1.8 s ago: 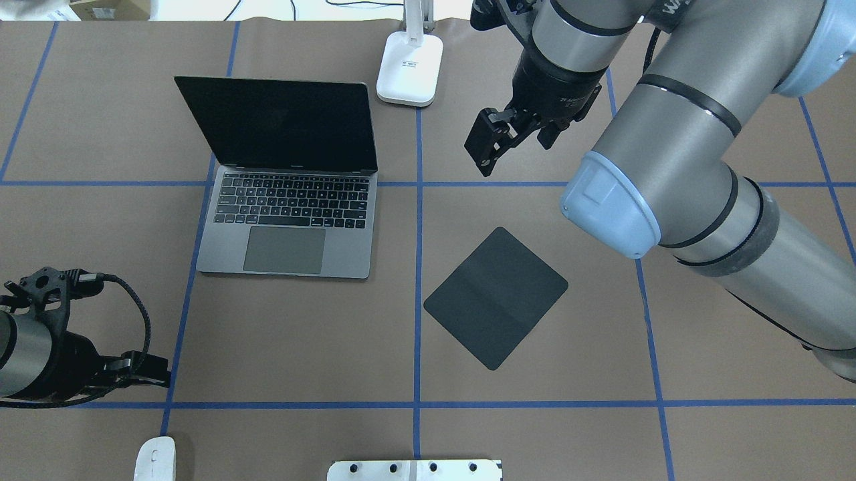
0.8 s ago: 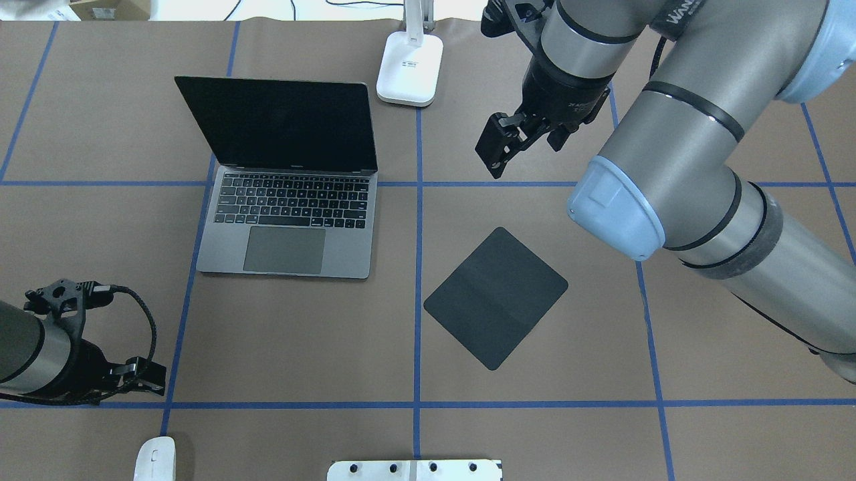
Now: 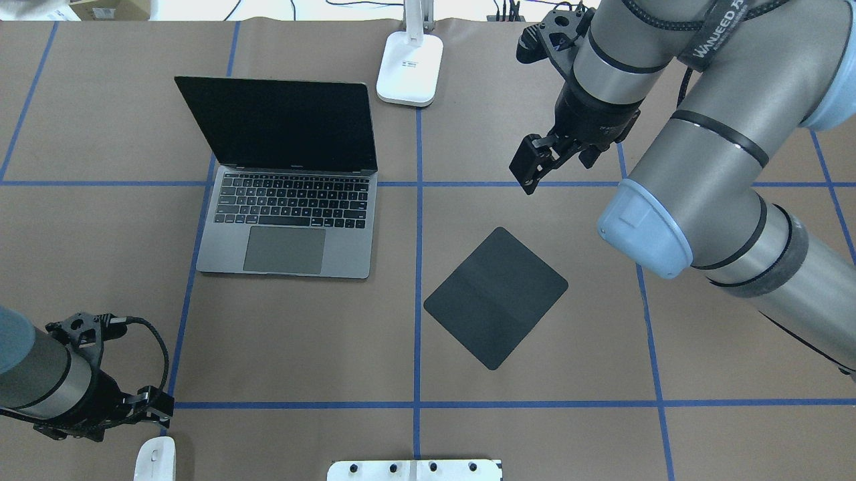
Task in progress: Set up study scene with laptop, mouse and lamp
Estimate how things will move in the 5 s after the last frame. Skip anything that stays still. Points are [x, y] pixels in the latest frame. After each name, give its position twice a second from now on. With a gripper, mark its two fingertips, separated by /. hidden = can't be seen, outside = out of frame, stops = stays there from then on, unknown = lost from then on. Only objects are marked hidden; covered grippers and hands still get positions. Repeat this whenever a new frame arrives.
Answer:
white computer mouse: [155, 464] [155, 464] [155, 464] [155, 464] [155, 464] [155, 464] [155, 463] [159, 461] [181, 454] [241, 384] [304, 320]
robot's left gripper: [101, 432]/[163, 419] [110, 452]/[171, 442] [117, 463]/[176, 455] [121, 475]/[177, 468] [126, 478]/[175, 472] [131, 478]/[174, 473] [134, 478]/[175, 473] [139, 469]/[180, 463] [180, 432]/[218, 426] [239, 356]/[278, 352] [280, 309]/[318, 305]
robot's right gripper: [525, 187]/[579, 163] [530, 190]/[583, 166] [529, 192]/[582, 167] [529, 193]/[582, 168] [528, 195]/[581, 170] [529, 197]/[581, 171] [530, 199]/[583, 173] [532, 200]/[584, 174] [546, 198]/[599, 173] [564, 199]/[617, 174] [571, 196]/[625, 172]

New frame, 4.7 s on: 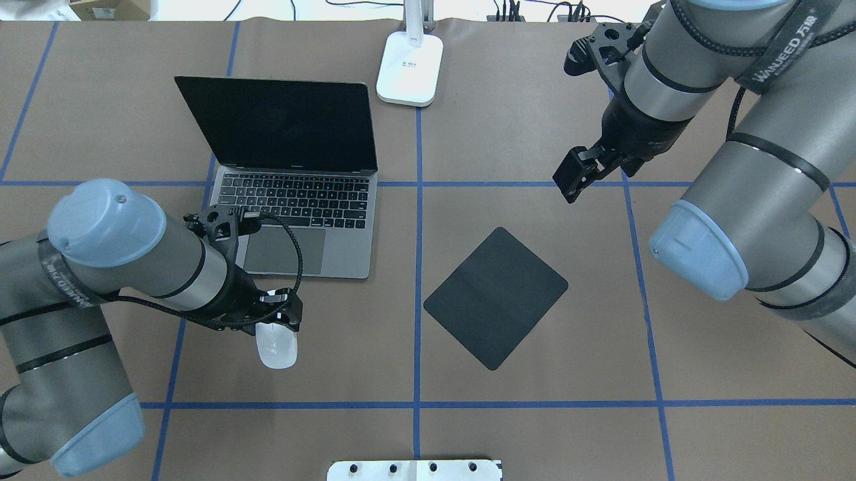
white computer mouse: [276, 339] [327, 306] [385, 281] [428, 266] [452, 261] [477, 256] [487, 254] stops
robot's left gripper: [256, 329]/[295, 325] [305, 297]/[343, 292] [361, 274]/[398, 268] [417, 254]/[453, 246] [453, 248]/[488, 240] [465, 253]/[501, 248] [467, 258]/[505, 253] [418, 261]/[471, 258] [307, 256]/[363, 259] [210, 220]/[265, 224] [60, 188]/[115, 198]
robot's right gripper: [568, 197]/[622, 173] [573, 196]/[627, 172] [582, 189]/[637, 167] [601, 179]/[656, 160] [617, 170]/[672, 153] [625, 170]/[679, 153] [627, 170]/[681, 153] [633, 164]/[688, 146] [663, 133]/[721, 115] [709, 106]/[769, 93] [723, 115]/[783, 104]

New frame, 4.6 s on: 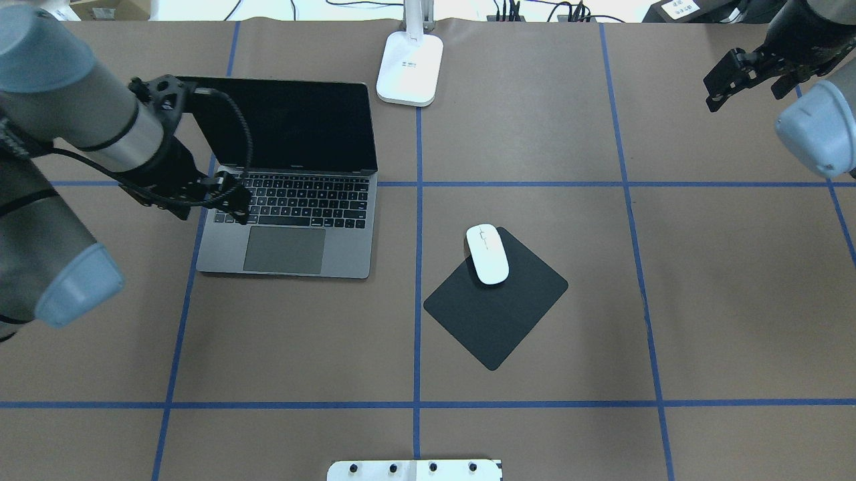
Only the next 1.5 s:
robot's left gripper: [189, 214]/[244, 218] [35, 185]/[90, 196] outside outside
robot's right gripper: [711, 106]/[771, 94] [732, 117]/[792, 107] [837, 121]/outside outside

